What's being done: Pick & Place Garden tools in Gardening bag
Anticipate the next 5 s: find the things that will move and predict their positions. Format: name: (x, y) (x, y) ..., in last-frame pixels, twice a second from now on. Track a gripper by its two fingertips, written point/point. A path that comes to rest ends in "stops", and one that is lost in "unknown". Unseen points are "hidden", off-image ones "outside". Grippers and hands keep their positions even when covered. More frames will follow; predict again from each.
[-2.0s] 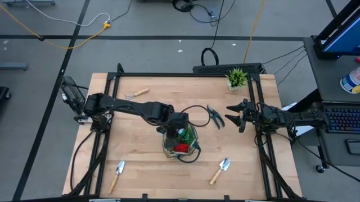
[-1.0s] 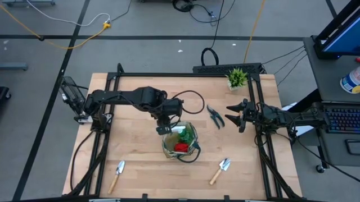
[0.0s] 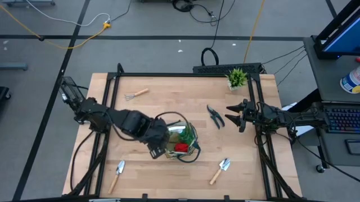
narrow trowel with wooden handle: (116, 177) (116, 177) hidden hidden (116, 177) (116, 177) (116, 177) (118, 177) (122, 176) (130, 168) (143, 150)
robot's left gripper: (154, 136)/(157, 141) (139, 155)/(143, 160) (124, 171)/(128, 175) (117, 178)/(122, 181) (113, 182)/(118, 184) (110, 184)/(115, 186) (109, 185)/(114, 187) (110, 187)/(115, 189) (113, 187)/(115, 188) (123, 183)/(125, 184) (139, 166)/(140, 167)
robot's right gripper: (225, 115)/(226, 108) (225, 115)/(226, 108) (225, 115)/(226, 108) (225, 115)/(226, 108) (225, 115)/(226, 108) (225, 115)/(226, 108) (225, 115)/(226, 108) (225, 115)/(226, 108) (225, 114)/(226, 108) (227, 110)/(228, 104) (227, 108)/(228, 100)

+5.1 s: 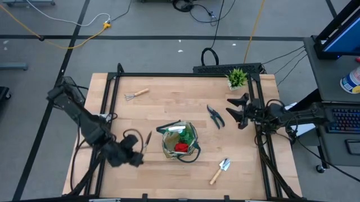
narrow trowel with wooden handle: (146, 146) (160, 131) (169, 119) (176, 107) (186, 107) (189, 111) (189, 113) (189, 114) stops
robot's left gripper: (142, 162)/(144, 162) (161, 145)/(162, 145) (171, 127)/(172, 127) (176, 114)/(177, 113) (188, 118)/(189, 116) (191, 122)/(191, 120) stops
robot's right gripper: (225, 108)/(226, 100) (215, 109)/(218, 99) (198, 109)/(201, 99) (191, 113)/(194, 102) (189, 116)/(192, 106) (189, 116)/(192, 106) (189, 116)/(192, 106) (183, 117)/(185, 108) (180, 115)/(183, 107) (182, 116)/(184, 111) (183, 114)/(184, 111)

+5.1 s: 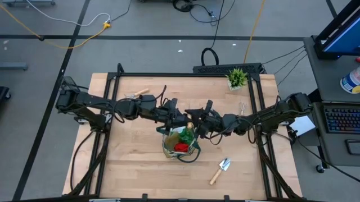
narrow trowel with wooden handle: (190, 117) (192, 116) (195, 115) (198, 115) (199, 119) (196, 120) (194, 120) (192, 120) (192, 120) (191, 121) (181, 122)
robot's left gripper: (190, 124)/(191, 122) (190, 122)/(192, 119) (190, 117)/(191, 116) (185, 115)/(186, 117) (188, 113)/(187, 118) (189, 112)/(189, 118) (191, 109)/(191, 118) (204, 110)/(204, 119) (202, 111)/(203, 120) (201, 119)/(201, 121) (194, 119)/(195, 121)
robot's right gripper: (184, 113)/(184, 110) (185, 111)/(186, 109) (186, 111)/(187, 108) (193, 110)/(194, 108) (193, 122)/(193, 119) (190, 122)/(190, 120) (187, 124)/(187, 122) stops

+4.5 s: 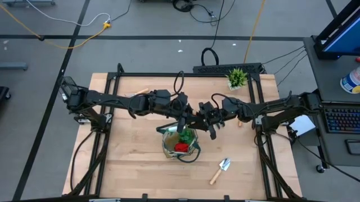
narrow trowel with wooden handle: (191, 121) (181, 122) (175, 126) (173, 132) (172, 135) (172, 136) (173, 137) (173, 138) (173, 139) stops
robot's left gripper: (201, 119)/(201, 121) (194, 119)/(195, 121) (182, 117)/(183, 119) (181, 122)/(182, 124) (180, 124)/(181, 126) (179, 126)/(181, 128) (179, 127)/(180, 129) (178, 128)/(179, 130) (177, 130)/(178, 131) (176, 129)/(179, 134) (174, 123)/(177, 128)
robot's right gripper: (187, 124)/(187, 122) (187, 125)/(186, 121) (188, 128)/(187, 122) (189, 128)/(188, 123) (193, 125)/(192, 120) (207, 119)/(206, 114) (221, 120)/(219, 114) (229, 119)/(228, 114) (231, 121)/(229, 116) stops

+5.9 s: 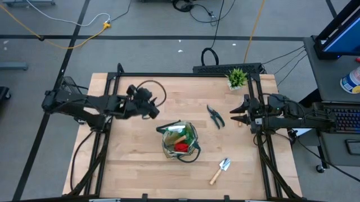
small hand rake with wooden handle: hidden hidden (137, 94) (137, 94) (137, 94) (137, 94) (137, 95) (137, 96) (138, 99) (140, 97) (146, 94)
robot's left gripper: (152, 92)/(157, 97) (145, 82)/(150, 86) (140, 85)/(145, 88) (134, 83)/(138, 85) (137, 85)/(142, 88) (138, 89)/(142, 92) (142, 90)/(144, 94) (144, 94)/(146, 97) (145, 96)/(146, 98) (146, 90)/(148, 91) (151, 84)/(152, 86)

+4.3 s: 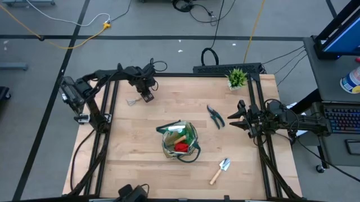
small hand rake with wooden handle: (138, 99) (143, 95) (149, 91) (159, 89) (164, 95) (168, 102) (169, 108) (172, 116) (171, 125) (166, 131) (165, 131)
robot's left gripper: (145, 93)/(146, 95) (149, 86)/(150, 87) (157, 82)/(157, 84) (165, 81)/(165, 83) (170, 85)/(169, 87) (173, 93)/(172, 94) (174, 99)/(173, 100) (177, 106)/(176, 108) (175, 114)/(174, 117) (162, 127)/(160, 131) (170, 117)/(170, 120)
robot's right gripper: (229, 123)/(228, 118) (229, 123)/(228, 118) (229, 123)/(228, 118) (230, 123)/(228, 118) (230, 123)/(228, 118) (230, 123)/(228, 118) (231, 126)/(229, 121) (231, 126)/(229, 121) (233, 130)/(230, 125) stops

